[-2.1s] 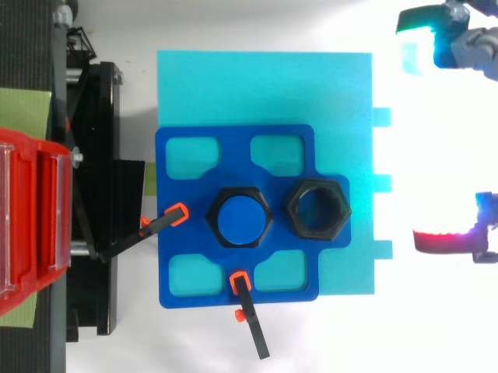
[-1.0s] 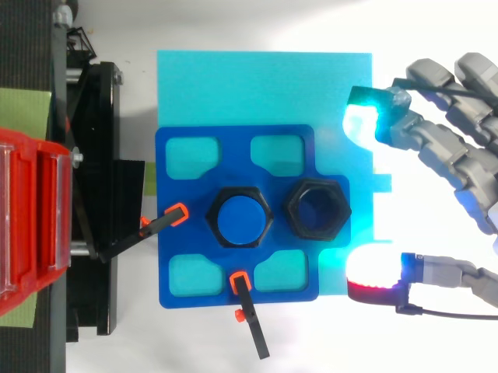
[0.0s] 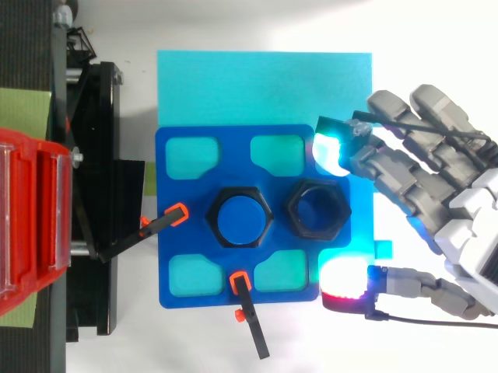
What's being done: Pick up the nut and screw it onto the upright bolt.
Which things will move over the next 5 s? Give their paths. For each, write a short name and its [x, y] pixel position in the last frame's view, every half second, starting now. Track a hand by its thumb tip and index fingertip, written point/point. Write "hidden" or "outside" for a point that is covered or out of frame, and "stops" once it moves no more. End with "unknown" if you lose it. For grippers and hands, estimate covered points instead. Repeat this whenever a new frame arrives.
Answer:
black hex nut: [317, 209] [317, 209] [318, 211] [320, 213] [321, 215] [321, 214] [347, 206] [326, 204] [290, 205] [256, 219] [250, 224]
robot hand with glowing fingertips: [337, 274]/[327, 157] [332, 272]/[319, 157] [332, 267]/[319, 160] [332, 264]/[321, 167] [332, 261]/[322, 172] [334, 259]/[322, 170] [364, 256]/[348, 158] [347, 259]/[323, 150] [318, 264]/[285, 143] [288, 276]/[249, 160] [279, 276]/[237, 170]

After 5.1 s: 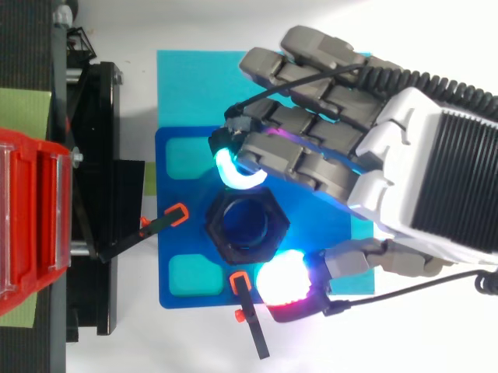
black hex nut: [248, 225] [247, 223] [246, 220] [241, 221] [244, 222] [240, 224] [238, 223] [241, 221] stops
robot's hand: [271, 225] [271, 217] [271, 219] [267, 220] [270, 219] [266, 225] [262, 221] [267, 218] stops

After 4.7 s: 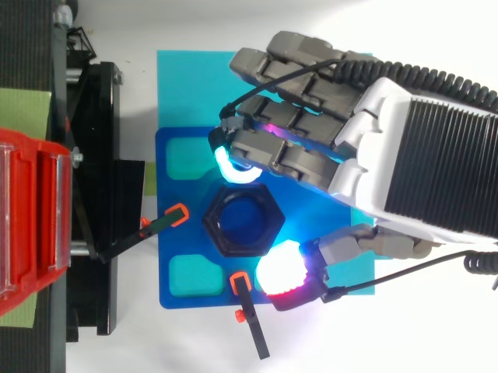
robot hand with glowing fingertips: [275, 267]/[233, 168] [275, 267]/[233, 169] [280, 259]/[230, 163] [274, 279]/[208, 164] [268, 300]/[186, 166] [265, 312]/[176, 169] [265, 311]/[183, 175] [265, 311]/[190, 181] [258, 292]/[195, 180] [258, 291]/[199, 181] [261, 272]/[224, 173]

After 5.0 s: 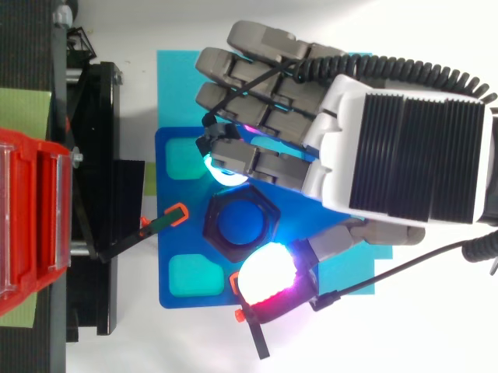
robot hand with glowing fingertips: [261, 272]/[224, 173] [263, 251]/[234, 157] [260, 242]/[225, 148] [250, 253]/[188, 149] [244, 300]/[188, 198] [250, 291]/[198, 194] [258, 253]/[238, 178] [261, 228]/[224, 145] [244, 254]/[169, 155] [234, 322]/[146, 221] [238, 336]/[153, 237]

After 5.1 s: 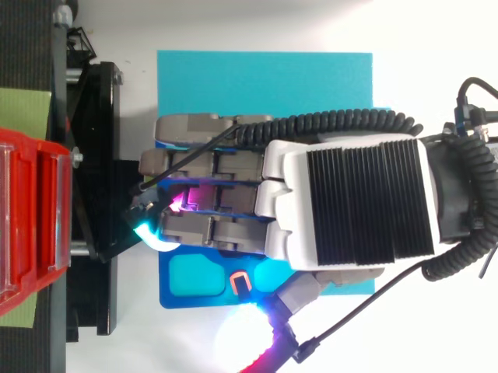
robot hand with glowing fingertips: [239, 336]/[154, 237] [247, 311]/[173, 217] [254, 282]/[195, 197] [261, 252]/[217, 177] [264, 242]/[218, 169] [260, 262]/[189, 179] [257, 285]/[169, 195] [261, 303]/[178, 214] [269, 283]/[194, 197] [279, 251]/[216, 172] [283, 242]/[205, 159]

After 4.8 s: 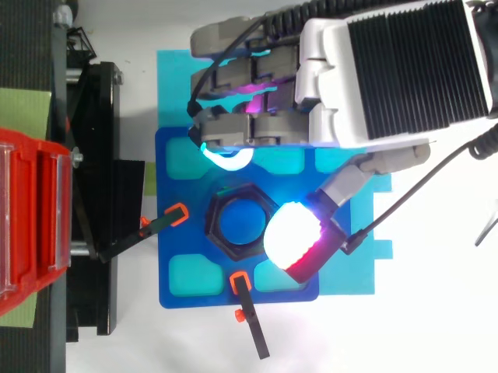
robot hand with glowing fingertips: [286, 235]/[226, 158] [280, 253]/[175, 161] [276, 281]/[167, 197] [273, 302]/[165, 224] [275, 292]/[186, 212] [277, 272]/[203, 190] [280, 255]/[220, 178] [283, 244]/[238, 173] [284, 237]/[233, 165] [281, 242]/[195, 162] [278, 262]/[177, 180]

